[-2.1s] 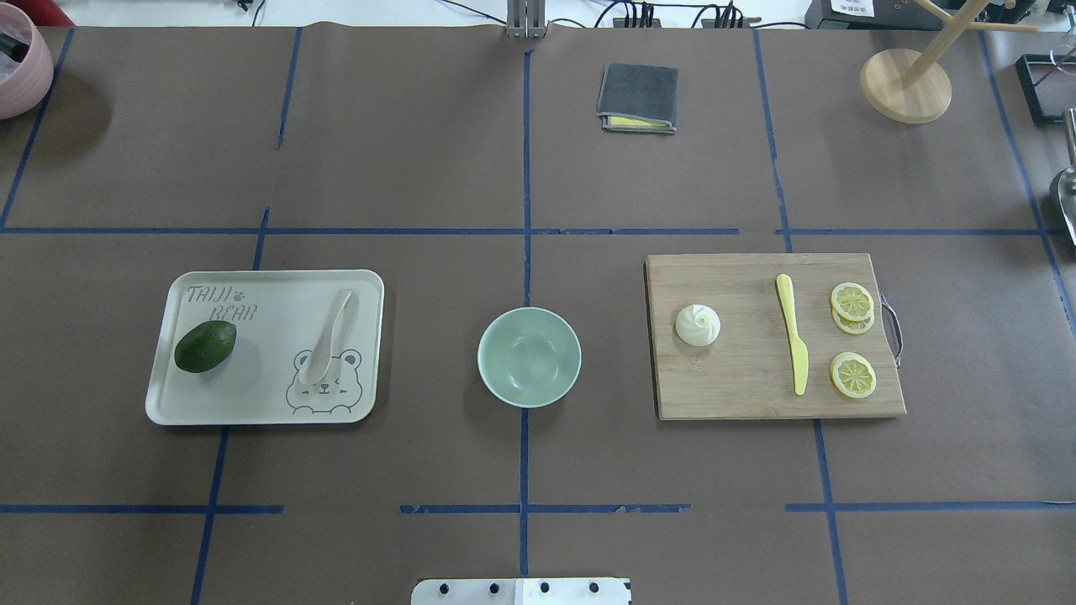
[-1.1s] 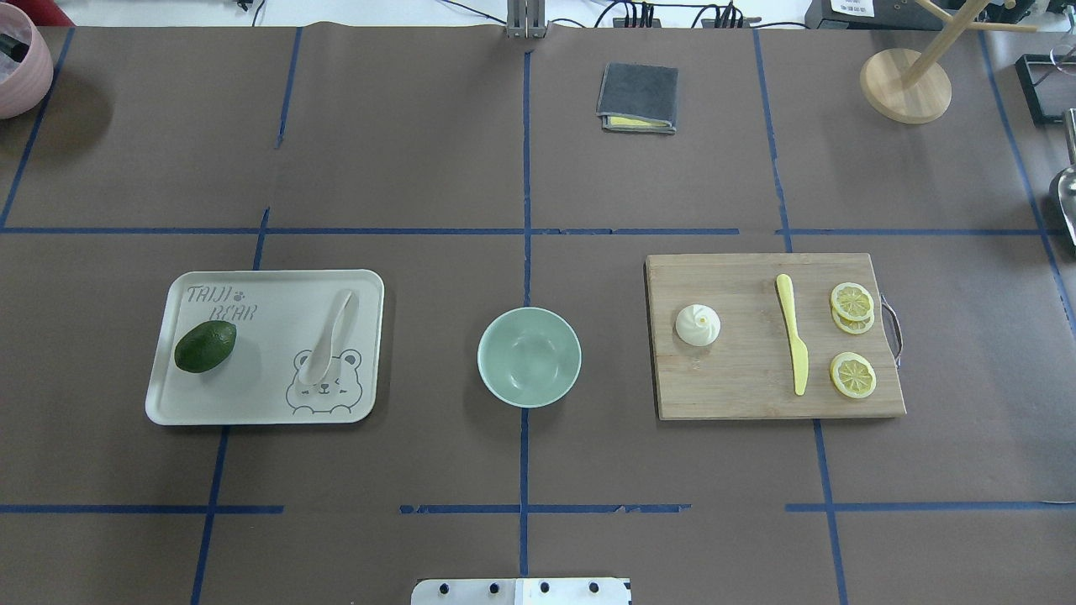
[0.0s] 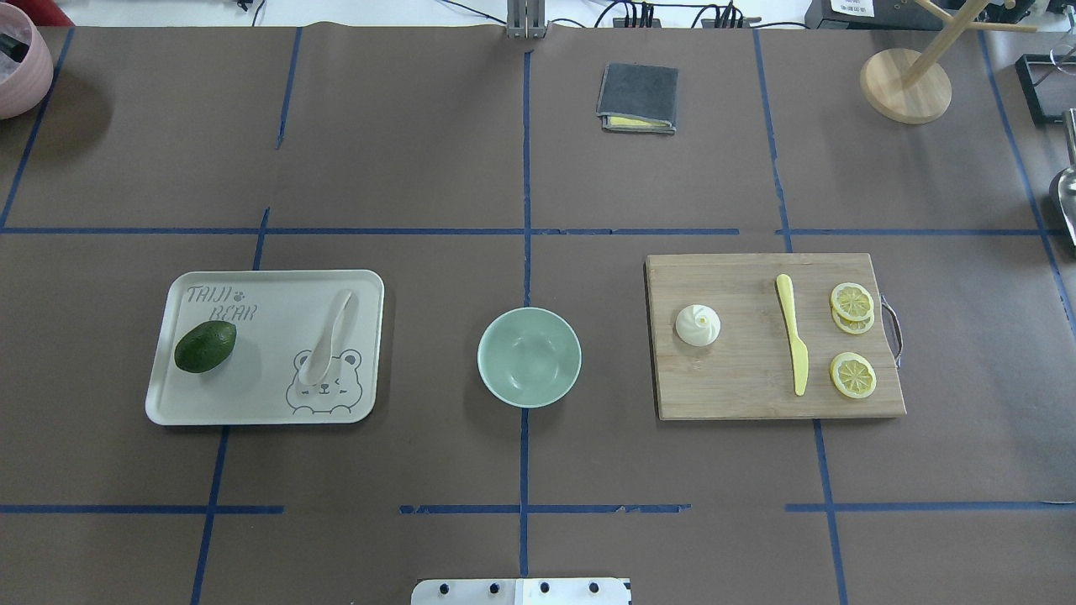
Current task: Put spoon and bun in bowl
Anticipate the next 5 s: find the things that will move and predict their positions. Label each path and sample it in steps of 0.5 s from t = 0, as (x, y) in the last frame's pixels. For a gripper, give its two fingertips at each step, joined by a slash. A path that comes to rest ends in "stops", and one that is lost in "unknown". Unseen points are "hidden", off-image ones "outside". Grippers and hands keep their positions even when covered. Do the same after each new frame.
white ceramic spoon: (326, 343) (326, 343) (326, 343) (326, 343) (326, 343) (327, 343) (346, 340) (417, 330) (471, 326) (493, 335) (514, 344)
robot's left gripper: outside (126, 199)/(174, 226) (226, 264)/(282, 280) (289, 299)/(344, 312) (308, 311)/(353, 322) (327, 316)/(356, 323) (334, 316)/(344, 319) (377, 299)/(387, 298) (476, 303)/(486, 298) (496, 318)/(509, 311) (446, 318)/(502, 308)

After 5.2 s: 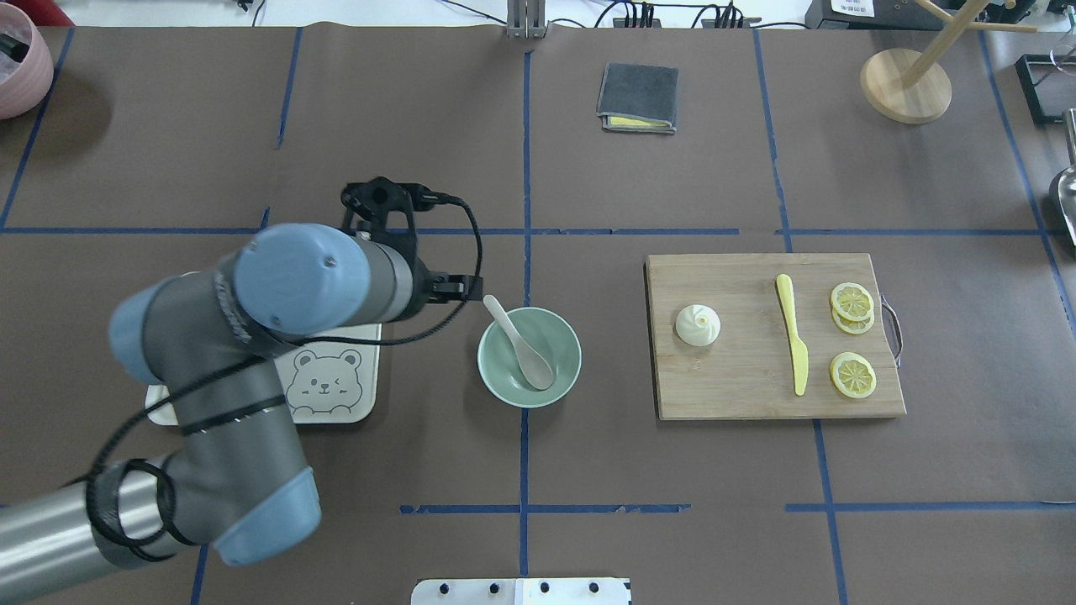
white steamed bun: (698, 324) (698, 324) (698, 324) (698, 324) (698, 324) (698, 324) (682, 324) (620, 325) (559, 326) (538, 344) (546, 365)
robot's left gripper: (398, 288)/(466, 289) (202, 153)/(264, 190) outside outside outside outside outside stops
robot's right gripper: outside outside (1026, 183)/(1074, 163) (878, 193)/(933, 177) (729, 275)/(790, 257) (692, 329)/(746, 311) (675, 348)/(717, 334) (669, 337)/(675, 336) (564, 313)/(570, 313) (517, 335)/(563, 328) (564, 282)/(633, 266)

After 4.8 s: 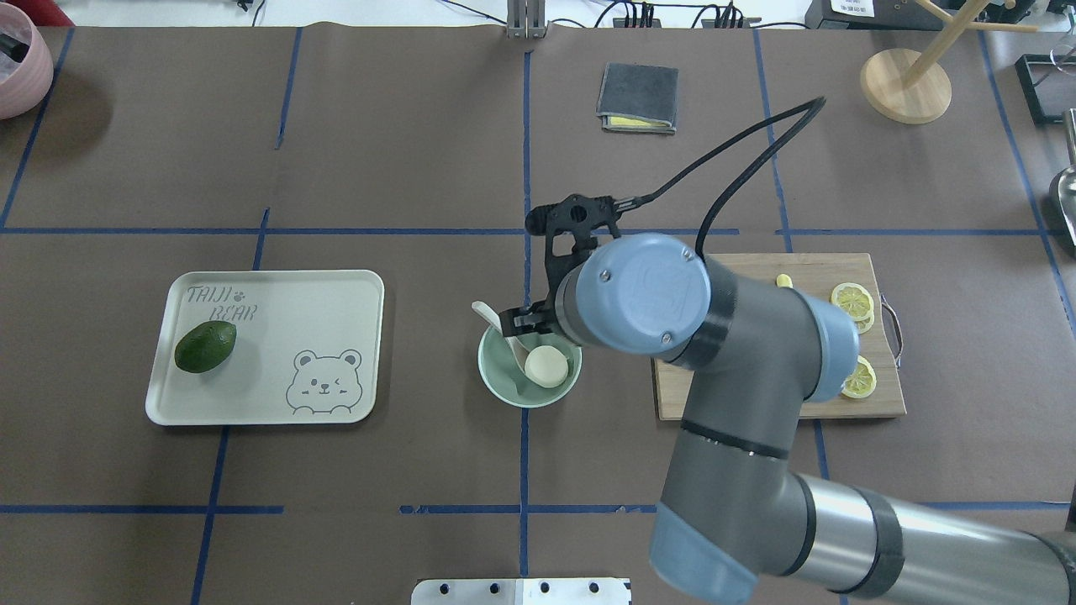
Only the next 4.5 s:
robot's right gripper: (525, 322)/(595, 308) (665, 214)/(730, 189) (879, 137)/(935, 105) (1062, 127)/outside outside outside stops

